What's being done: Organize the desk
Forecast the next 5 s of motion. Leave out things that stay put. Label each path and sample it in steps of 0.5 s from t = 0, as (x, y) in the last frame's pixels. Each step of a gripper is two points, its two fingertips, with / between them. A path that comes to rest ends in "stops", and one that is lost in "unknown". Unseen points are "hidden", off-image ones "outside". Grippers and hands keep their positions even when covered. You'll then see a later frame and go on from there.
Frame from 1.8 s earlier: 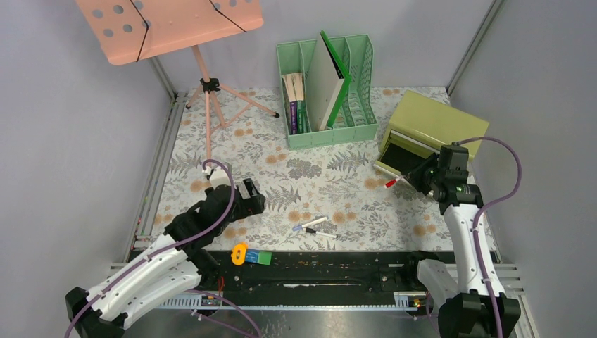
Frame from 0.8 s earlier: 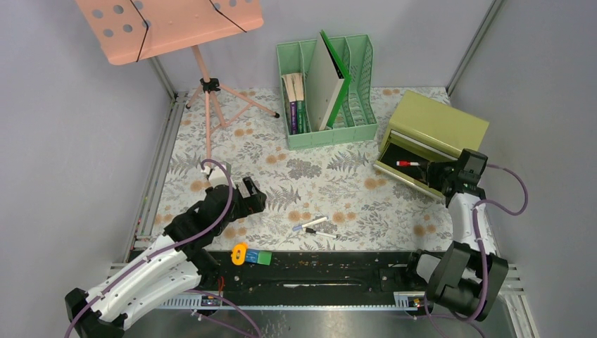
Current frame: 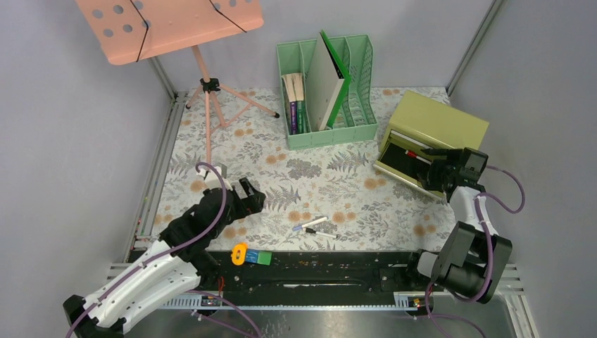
robot's left gripper: (239, 201)/(263, 194) (239, 202)/(263, 195) (246, 206)/(270, 200) (252, 208)/(276, 202) (252, 207)/(276, 201) (252, 205)/(275, 199) (248, 203)/(271, 198) (246, 205)/(269, 199) stops
robot's right gripper: (423, 150)/(420, 173) (414, 150)/(413, 174) (401, 162)/(407, 185) (363, 196)/(379, 211) (344, 216)/(365, 220) (324, 230)/(344, 217) (321, 237)/(333, 223) (322, 237)/(329, 227) (323, 238)/(326, 233) (323, 237)/(324, 235) (319, 237)/(320, 235)

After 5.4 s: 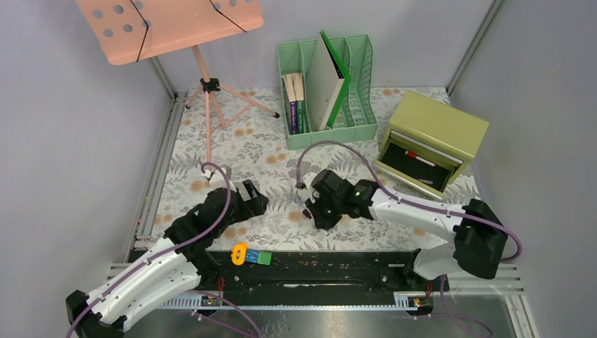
black-capped marker: (316, 222) (340, 202) (364, 182) (387, 166) (401, 167) (415, 169) (420, 168) (418, 167) (414, 168) stops
robot's right gripper: (317, 226)/(319, 225) (333, 206)/(334, 206) (359, 184)/(360, 184) (385, 165)/(386, 166) (404, 166)/(405, 167) (413, 170)/(413, 172) (418, 165)/(418, 167) (418, 167)/(418, 172) (417, 155)/(418, 171) (413, 153)/(416, 169) (398, 160)/(405, 174)

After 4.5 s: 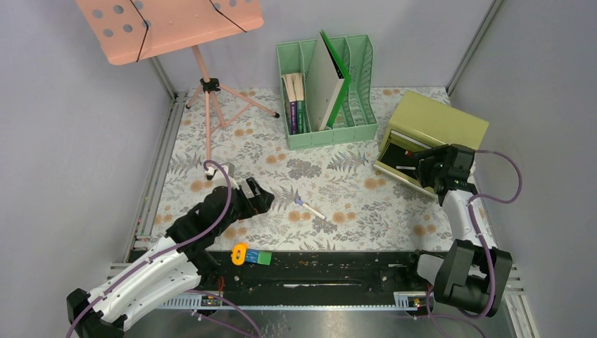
robot's left gripper: (250, 201)/(272, 195) (251, 203)/(274, 197) (259, 214)/(284, 210) (259, 211)/(281, 204) (252, 201)/(269, 191) (241, 193)/(259, 185) (240, 194)/(259, 187) (242, 198)/(261, 190) (243, 199)/(261, 191) (244, 200)/(262, 192) (252, 204)/(270, 195)
robot's right gripper: (412, 153)/(416, 170) (398, 160)/(405, 175) (379, 174)/(390, 185) (359, 187)/(373, 194) (339, 194)/(356, 197) (314, 206)/(333, 201) (306, 212)/(321, 203) (310, 213)/(319, 207) (311, 211)/(313, 209) (314, 211)/(316, 209) (311, 200)/(314, 199)

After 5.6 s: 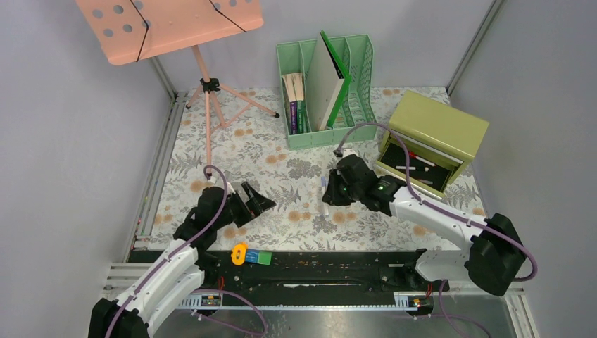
blue-capped marker: (325, 196) (341, 188) (352, 188) (372, 185) (394, 181) (410, 174) (417, 172) (420, 167) (420, 167) (417, 172) (417, 172)
robot's left gripper: (259, 213)/(274, 202) (256, 213)/(273, 204) (250, 212)/(270, 204) (247, 209)/(268, 201) (247, 208)/(268, 201) (246, 209)/(268, 201) (246, 210)/(267, 202) (246, 210)/(267, 202) (248, 210)/(269, 202) stops
robot's right gripper: (324, 199)/(327, 199) (339, 192)/(341, 193) (350, 192)/(353, 192) (369, 187)/(371, 189) (391, 183)/(393, 185) (408, 176)/(410, 178) (417, 172)/(418, 175) (421, 165)/(422, 168) (421, 157)/(424, 166) (419, 138)/(423, 155) (401, 147)/(409, 162)

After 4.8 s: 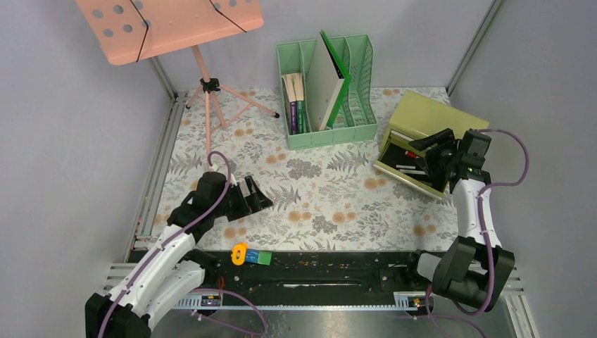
blue-capped marker: (417, 172) hidden hidden hidden (417, 172) (417, 172) (418, 171) hidden (424, 161) stops
olive-green cabinet drawer: (416, 164) (416, 164) (416, 164) (416, 164) (416, 164) (416, 164) (417, 164) (419, 160) (422, 156) stops
robot's right gripper: (410, 142)/(416, 158) (383, 157)/(395, 169) (383, 176)/(399, 184) (396, 178)/(402, 182) (401, 177)/(401, 177) (385, 176)/(385, 176) (385, 176)/(385, 176) (391, 168)/(391, 168) (394, 159)/(394, 159) (396, 155)/(396, 155) (396, 169)/(396, 169)

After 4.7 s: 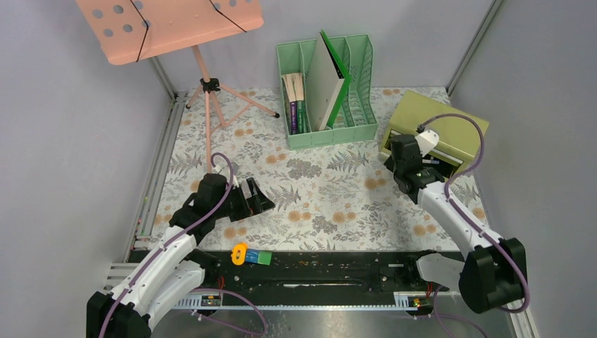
robot's left gripper: (254, 211)/(273, 204) (254, 213)/(273, 206) (254, 213)/(273, 207) (254, 213)/(273, 206) (254, 213)/(273, 207) (254, 214)/(273, 207) (254, 214)/(273, 208) (254, 214)/(273, 208) (264, 210)/(283, 203) (327, 196)/(343, 194) (371, 181)/(375, 178)
robot's right gripper: (395, 159)/(395, 159) (396, 177)/(396, 177) (407, 188)/(407, 188) (408, 179)/(408, 179) (410, 172)/(410, 172) (413, 166)/(413, 166) (416, 164)/(416, 164) (419, 163)/(419, 163) (417, 163)/(417, 163) (418, 171)/(418, 171) (412, 189)/(412, 189)

